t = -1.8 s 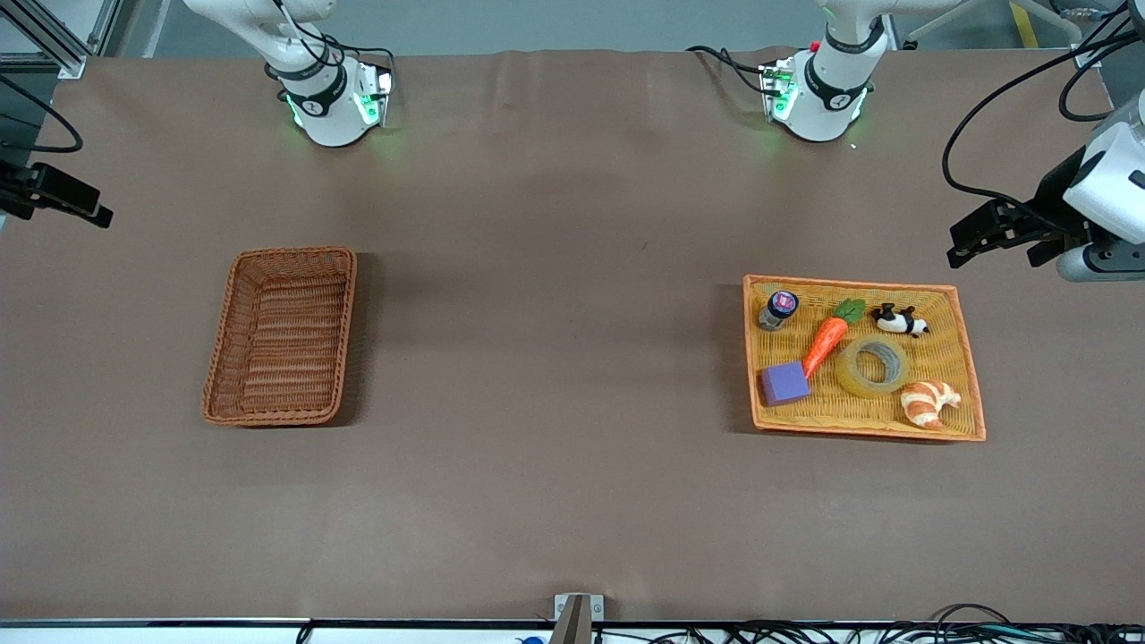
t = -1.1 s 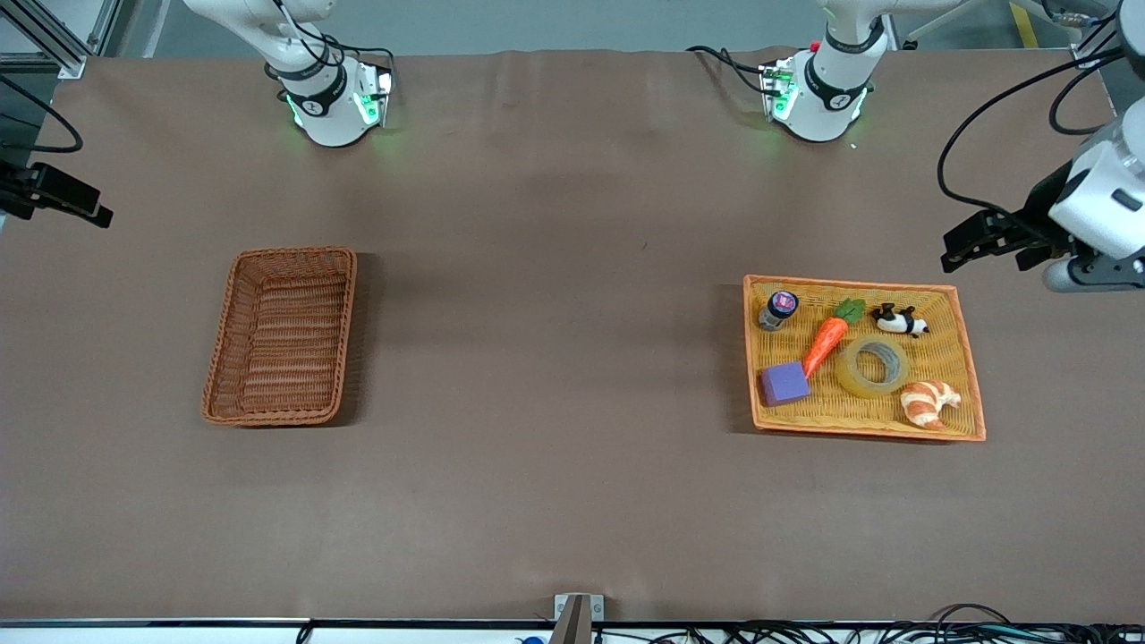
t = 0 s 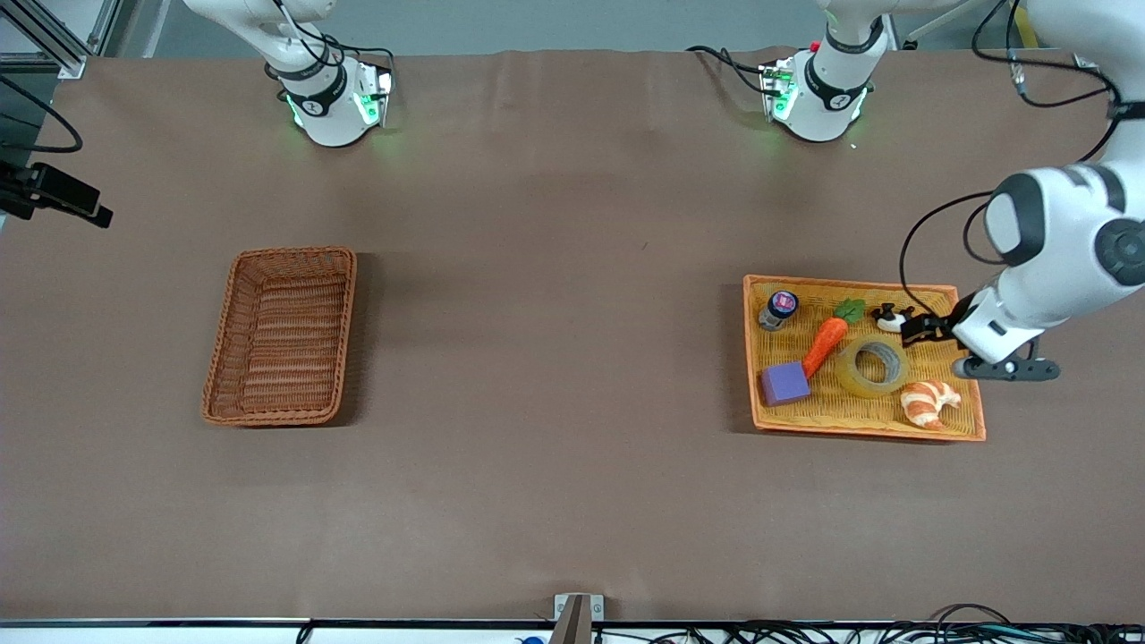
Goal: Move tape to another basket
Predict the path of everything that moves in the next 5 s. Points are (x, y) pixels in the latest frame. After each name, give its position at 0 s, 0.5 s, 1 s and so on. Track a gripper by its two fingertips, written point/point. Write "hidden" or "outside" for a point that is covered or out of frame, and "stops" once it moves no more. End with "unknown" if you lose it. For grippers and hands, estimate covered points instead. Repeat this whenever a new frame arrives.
yellow tape roll: (871, 367) (871, 367) (872, 367) (897, 365) (794, 342) (660, 323) (585, 322) (557, 329) (537, 334) stops
robot's left gripper: (905, 343)/(956, 345) (882, 369)/(929, 372) (891, 373)/(908, 374) (929, 373)/(941, 374) (834, 347)/(847, 350) (682, 310)/(694, 312) (571, 318)/(582, 319) (545, 329)/(562, 331) (555, 331)/(607, 333) (632, 336)/(691, 340) (741, 339)/(808, 342)
robot's right gripper: (35, 212)/(106, 220) (35, 212)/(107, 220) (35, 212)/(106, 219) (33, 213)/(105, 219) (32, 213)/(104, 219) (31, 213)/(104, 219) (31, 213)/(103, 219) (32, 213)/(104, 219) (39, 214)/(111, 220) (125, 239)/(197, 236) (309, 309)/(371, 306)

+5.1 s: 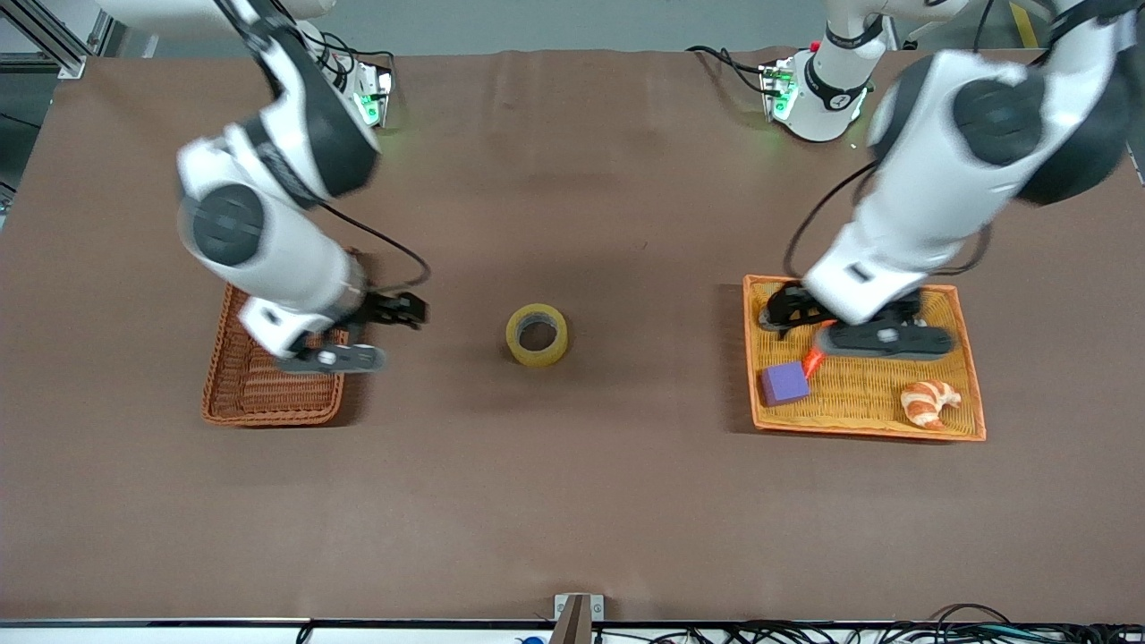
yellow tape roll: (537, 334) (537, 334) (537, 334) (537, 334) (537, 334) (537, 334) (538, 341) (522, 357) (408, 367) (291, 358) (263, 341)
robot's left gripper: (782, 334)/(851, 338) (934, 284)/(1011, 291) (962, 254)/(1033, 258) (950, 262)/(1024, 267) (939, 263)/(1012, 267) (937, 269)/(1010, 273) (931, 275)/(1003, 278) (933, 275)/(1005, 279) (935, 275)/(1007, 279) stops
robot's right gripper: (356, 325)/(415, 323) (465, 340)/(515, 337) (484, 344)/(532, 337) (489, 343)/(535, 334) (493, 346)/(538, 336) (494, 352)/(538, 341) (506, 352)/(527, 347) (497, 363)/(508, 362) (369, 374)/(382, 375) (245, 359)/(259, 359) (226, 352)/(238, 350)

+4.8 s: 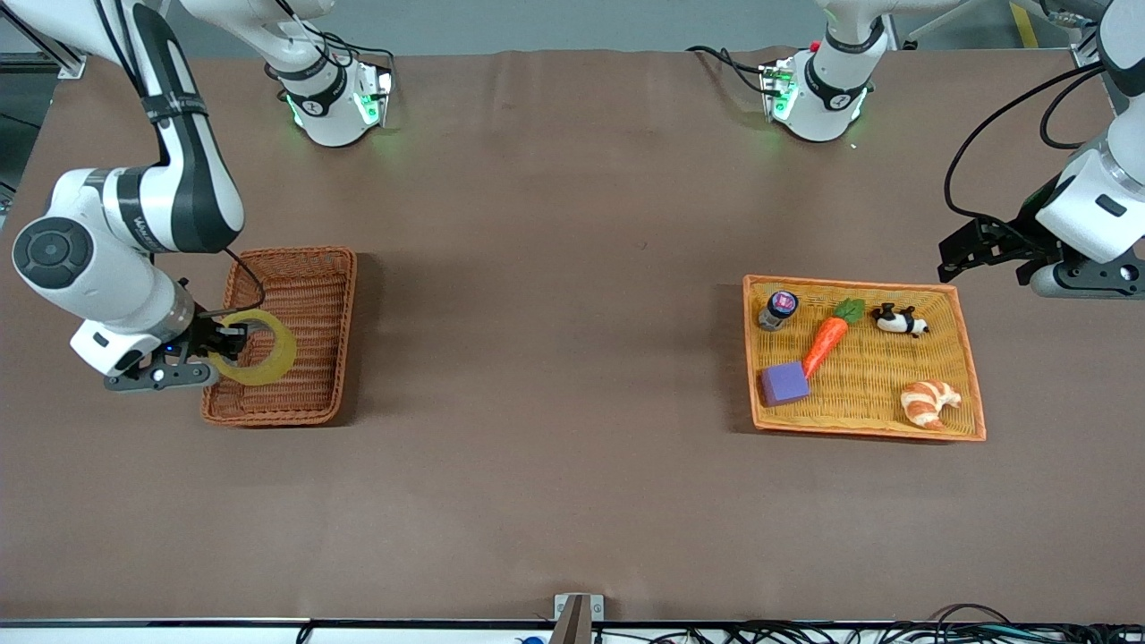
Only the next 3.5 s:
yellow tape roll: (254, 347) (276, 333) (285, 333) stops
robot's right gripper: (218, 356)/(231, 354) (244, 343)/(256, 341) (260, 339)/(271, 337) (247, 340)/(282, 335) (193, 344)/(248, 340) (101, 296)/(173, 298) (61, 233)/(139, 237) (23, 227)/(95, 236)

